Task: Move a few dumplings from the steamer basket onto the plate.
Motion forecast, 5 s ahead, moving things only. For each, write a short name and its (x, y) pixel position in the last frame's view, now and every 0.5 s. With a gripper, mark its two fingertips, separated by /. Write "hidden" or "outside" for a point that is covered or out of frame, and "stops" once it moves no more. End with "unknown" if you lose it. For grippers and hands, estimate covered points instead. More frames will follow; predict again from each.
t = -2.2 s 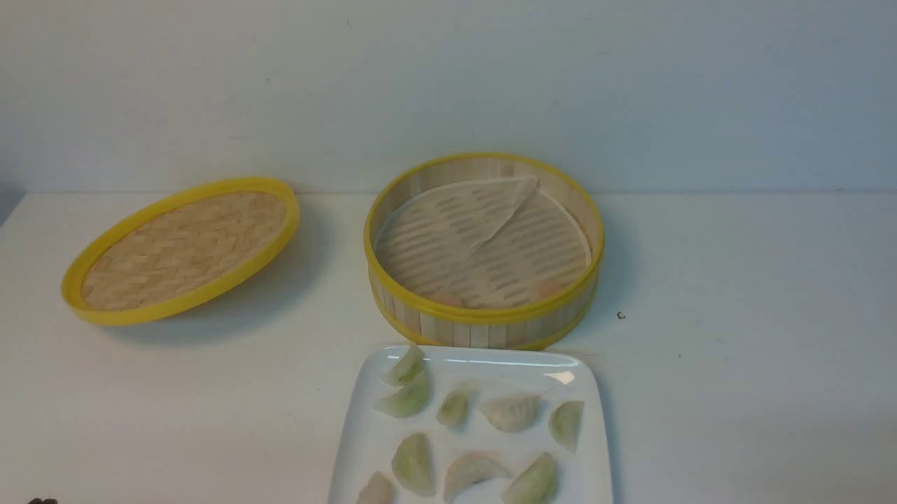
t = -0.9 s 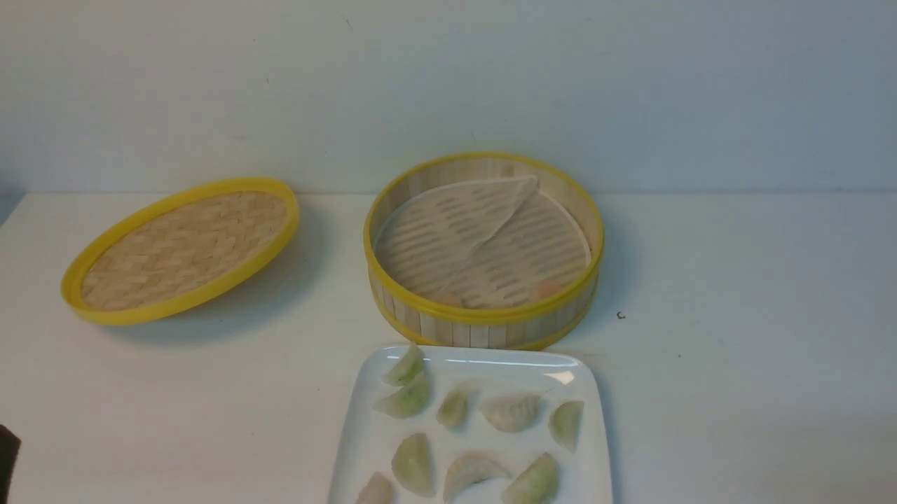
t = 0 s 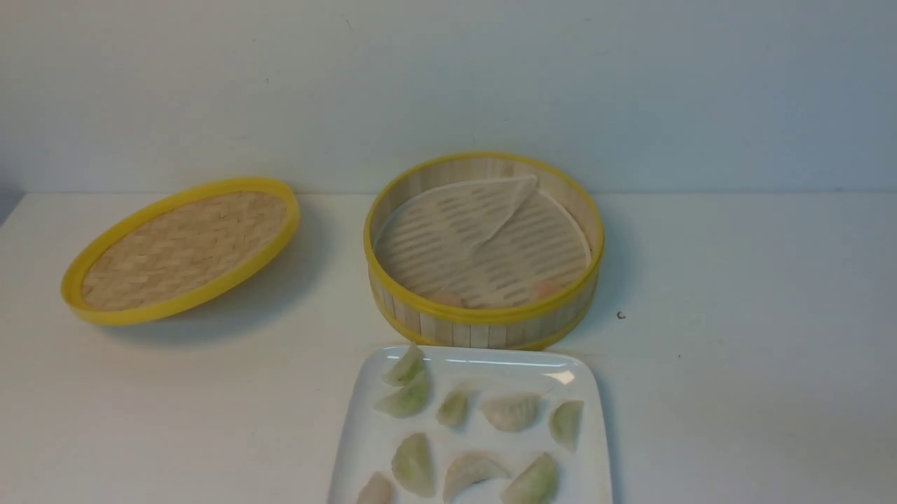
pale pink dumpling: (443, 302) (443, 302) (443, 302) (443, 302) (443, 302) (443, 302) (443, 302) (443, 302) (440, 302) (440, 275) (409, 270)
robot's left gripper: outside (24, 279)/(24, 279) (341, 307)/(341, 307) (455, 223)/(463, 229) (449, 289)/(487, 312) (454, 294)/(473, 304) (472, 238)/(472, 238) (457, 243)/(477, 251) (427, 294)/(463, 311) (439, 282)/(461, 292) (430, 204)/(455, 214)

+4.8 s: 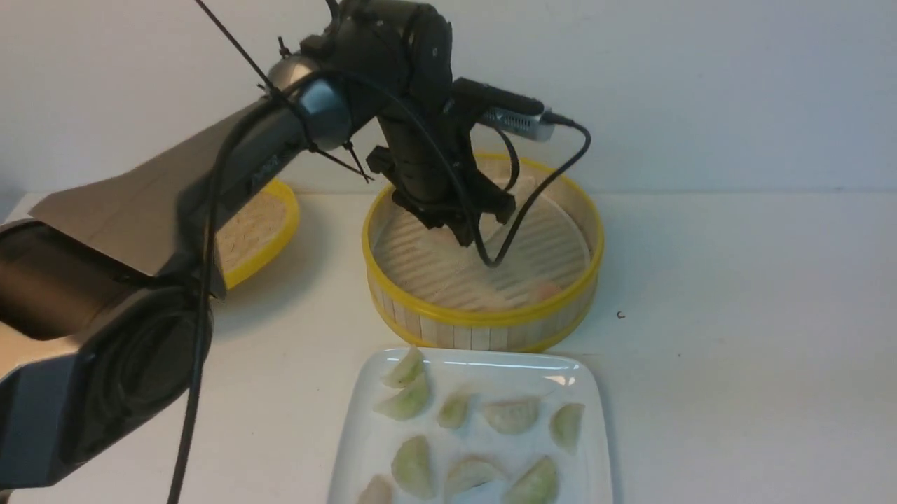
pale pink dumpling: (443, 235) (359, 322) (362, 431) (364, 459) (367, 468) stops
robot's left gripper: (444, 227)/(467, 237) (370, 303)/(396, 315) (370, 408)/(396, 419) (364, 432)/(399, 448) (335, 339)/(343, 344) (191, 399)/(191, 399) (109, 495)/(109, 495) outside outside outside outside
robot's right gripper: outside outside outside (895, 448)/(895, 448) (838, 269)/(838, 269) (622, 220)/(623, 219) (532, 256)/(564, 239) (528, 303)/(567, 279) (541, 306)/(562, 292) (531, 202)/(531, 202) (516, 247)/(537, 236)

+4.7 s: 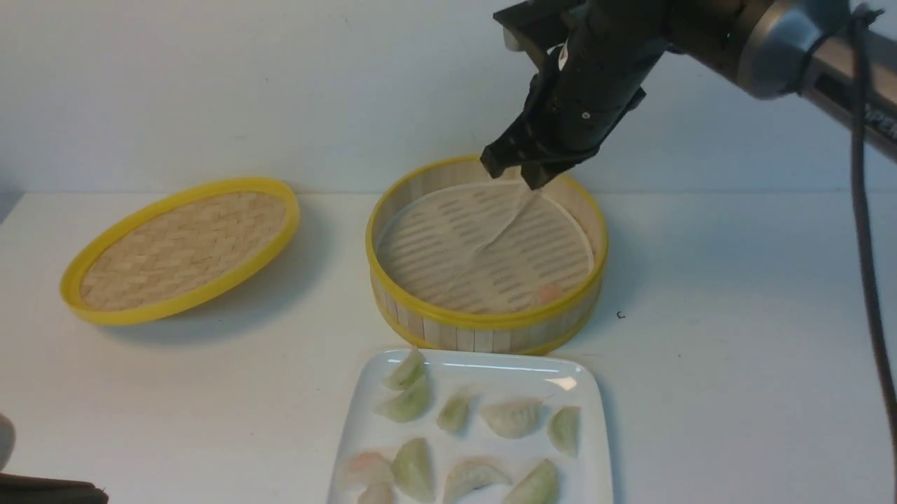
pink and white dumpling: (548, 295) (548, 295) (548, 295) (548, 295) hidden (473, 407) (461, 472) (467, 475) (472, 460) (475, 452) (475, 452)
robot's left gripper: outside (80, 503)/(80, 503) (78, 501)/(78, 501) (78, 499)/(78, 499) (74, 495)/(74, 495) (74, 462)/(74, 462) (73, 462)/(73, 462) (73, 463)/(73, 463) (70, 472)/(70, 472) (69, 474)/(69, 474) (94, 378)/(94, 378)
robot's right gripper: (534, 178)/(535, 177) (508, 278)/(548, 257) (523, 312)/(566, 288) (521, 286)/(549, 271) (482, 221)/(515, 210) (456, 447)/(487, 425) (440, 441)/(469, 418) (463, 458)/(494, 433) (449, 447)/(493, 415) (494, 280)/(501, 276) outside

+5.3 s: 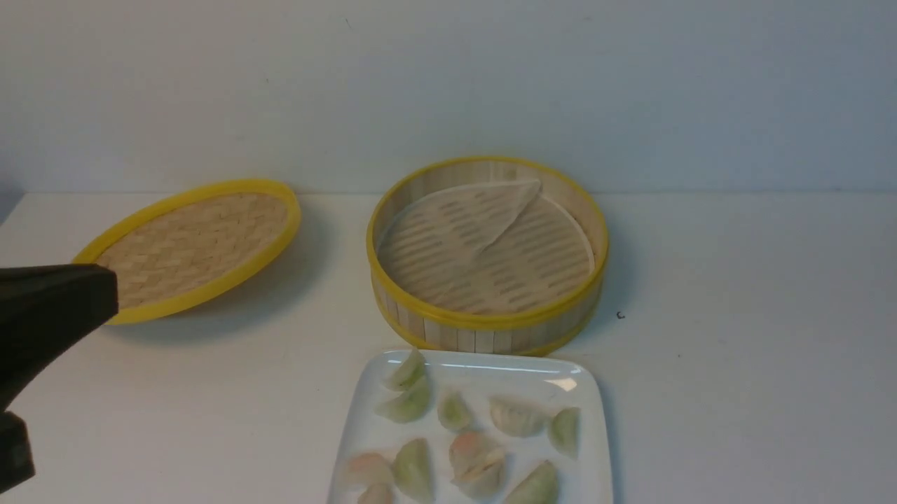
robot's left gripper: (110, 295)/(110, 295) (156, 271)/(156, 271) (171, 275)/(171, 275) (171, 275)/(171, 275) (171, 275)/(171, 275) (35, 383)/(35, 383) outside outside stops

